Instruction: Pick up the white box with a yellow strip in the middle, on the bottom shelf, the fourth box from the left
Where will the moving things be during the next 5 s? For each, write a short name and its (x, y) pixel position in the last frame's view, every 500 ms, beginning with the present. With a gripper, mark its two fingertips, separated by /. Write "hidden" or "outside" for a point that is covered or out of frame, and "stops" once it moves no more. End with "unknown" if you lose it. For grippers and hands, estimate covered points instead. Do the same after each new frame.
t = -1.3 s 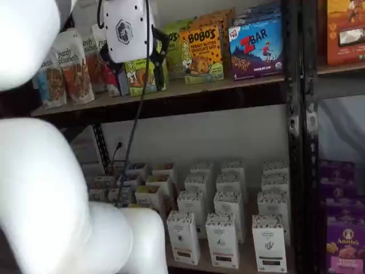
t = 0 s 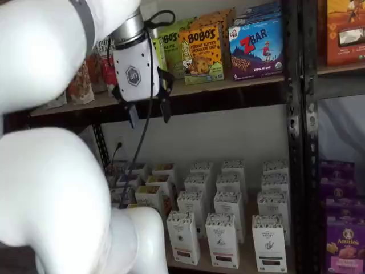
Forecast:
gripper: (137, 121)/(166, 115) (138, 143)/(166, 138) (137, 162)/(162, 158) (139, 177)/(162, 175) (141, 187)/(163, 186) (144, 200)/(166, 198) (145, 215)/(166, 214) (150, 226)/(170, 225) (156, 227)/(176, 227) (160, 224)/(179, 224) (161, 217)/(179, 217)

